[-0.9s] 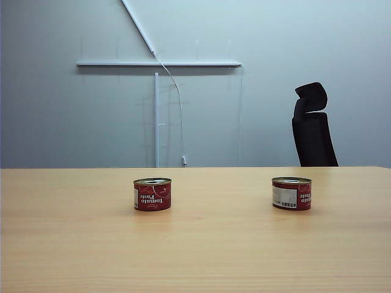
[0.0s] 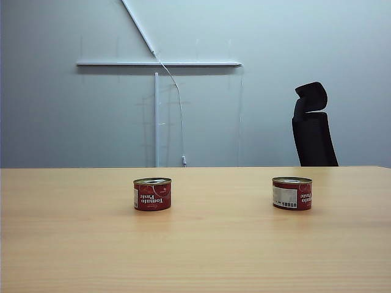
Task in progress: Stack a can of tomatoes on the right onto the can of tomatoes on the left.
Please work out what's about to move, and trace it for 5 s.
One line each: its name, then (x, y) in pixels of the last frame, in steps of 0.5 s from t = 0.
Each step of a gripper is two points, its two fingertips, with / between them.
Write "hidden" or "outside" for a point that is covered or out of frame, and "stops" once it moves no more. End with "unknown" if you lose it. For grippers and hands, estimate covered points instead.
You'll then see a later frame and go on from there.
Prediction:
red tomato paste can with barcode label: (292, 193) (292, 193) (292, 193) (292, 193) (292, 193) (292, 193) (291, 191) (218, 168) (164, 155) (159, 162) (153, 169)
robot's left gripper: outside (35, 145)/(35, 145) (38, 155)/(38, 155) (38, 155)/(38, 155) (38, 155)/(38, 155) (38, 155)/(38, 155) (38, 155)/(38, 155) (8, 156)/(8, 156) (1, 150)/(1, 150) stops
robot's right gripper: outside outside (333, 140)/(384, 156) (293, 169)/(336, 171) (274, 183)/(315, 184) (272, 189)/(314, 189) (280, 190)/(306, 190) (223, 143)/(244, 149) (140, 154)/(162, 156) (140, 167)/(163, 166) (139, 168)/(162, 167)

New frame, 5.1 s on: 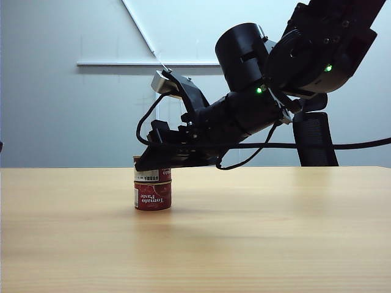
robot's left gripper: (1, 149)/(1, 149) (1, 149)/(1, 149) (1, 149)/(1, 149) outside outside outside stops
robot's right gripper: (140, 168)/(163, 167) (131, 167)/(171, 165) (135, 124)/(173, 128) outside/(214, 0) outside outside outside outside outside outside outside

